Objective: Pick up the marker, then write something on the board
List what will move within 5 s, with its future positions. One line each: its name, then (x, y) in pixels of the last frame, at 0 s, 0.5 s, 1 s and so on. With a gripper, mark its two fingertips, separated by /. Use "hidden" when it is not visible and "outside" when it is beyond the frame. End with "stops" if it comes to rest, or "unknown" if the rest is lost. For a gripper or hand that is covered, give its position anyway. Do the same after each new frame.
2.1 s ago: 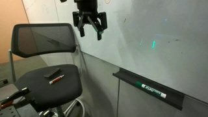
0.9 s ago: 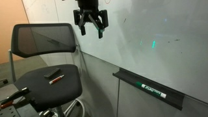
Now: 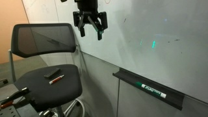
gripper: (99, 40)/(84, 37) (95, 44)/(80, 42) (95, 48)/(82, 46) (100, 52)/(88, 51) (88, 61)/(75, 59) (76, 64)/(61, 64) (69, 63)/(54, 65) (69, 63)/(54, 65) (67, 65)/(52, 67) (66, 66)/(53, 69) (66, 71)/(55, 73)

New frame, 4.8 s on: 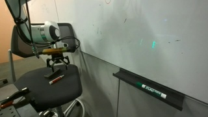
red and white marker: (57, 80) (57, 80) (57, 80) (54, 79) (46, 81) (39, 82) (41, 85) (44, 87) (46, 89) stops
gripper: (66, 69)/(54, 72) (64, 75)/(53, 76) (59, 81)/(49, 80) (55, 82)/(51, 82) (51, 83)/(49, 83) (40, 87)/(38, 87) (36, 81)/(34, 81) (39, 78)/(37, 78) (41, 77)/(35, 78) (44, 76)/(32, 79) (48, 76)/(32, 81)

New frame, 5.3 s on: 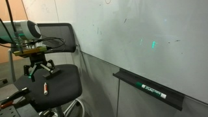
red and white marker: (46, 89) (46, 89) (46, 89) (46, 89) (45, 89) (45, 89) (44, 90) (41, 88) (37, 84) (40, 76) (48, 70)
gripper: (51, 77)/(35, 81) (54, 77)/(38, 81) (53, 80)/(38, 84) (52, 84)/(37, 87) (51, 88)/(37, 91) (47, 91)/(41, 92) (46, 91)/(43, 92) (43, 90)/(40, 90) (37, 86)/(34, 86) (42, 77)/(39, 77) (49, 72)/(47, 72)

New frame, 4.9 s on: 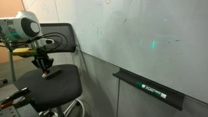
red and white marker: (47, 72) (51, 65) (55, 60) (62, 51) (70, 43) (77, 36) (84, 30) (90, 28) (93, 25) (92, 21) (90, 24)
gripper: (48, 73)/(45, 73) (51, 69)/(49, 69) (54, 63)/(52, 63) (63, 55)/(61, 55) (69, 46)/(68, 46) (77, 38)/(75, 40) (85, 33)/(83, 34) (91, 30)/(89, 32) (94, 27)/(93, 29) (94, 23)/(92, 25) (91, 24)/(90, 26)

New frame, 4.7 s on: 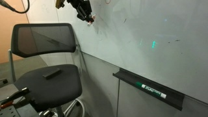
red and white marker: (92, 20) (89, 25) (89, 23) (91, 20) (93, 19) (92, 21) (88, 21) (84, 20) (86, 22) (87, 22) (89, 19)
gripper: (93, 22)/(92, 24) (90, 27)/(89, 29) (89, 26)/(88, 28) (93, 20)/(91, 22) (94, 20)/(93, 22) (96, 23)/(95, 25) (91, 24)/(90, 26) (86, 20)/(84, 22) (89, 23)/(88, 25) (90, 24)/(89, 27) (94, 21)/(93, 24)

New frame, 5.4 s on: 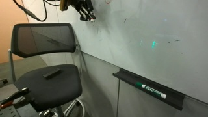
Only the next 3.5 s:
red and white marker: (91, 18) (76, 42) (69, 53) (63, 63) (57, 73) (54, 76) (51, 79) (50, 81)
gripper: (95, 19)/(94, 22) (80, 42)/(78, 43) (68, 57)/(66, 58) (65, 67)/(62, 67) (57, 75)/(54, 74) (50, 80)/(48, 79) (51, 81)/(45, 80) unknown

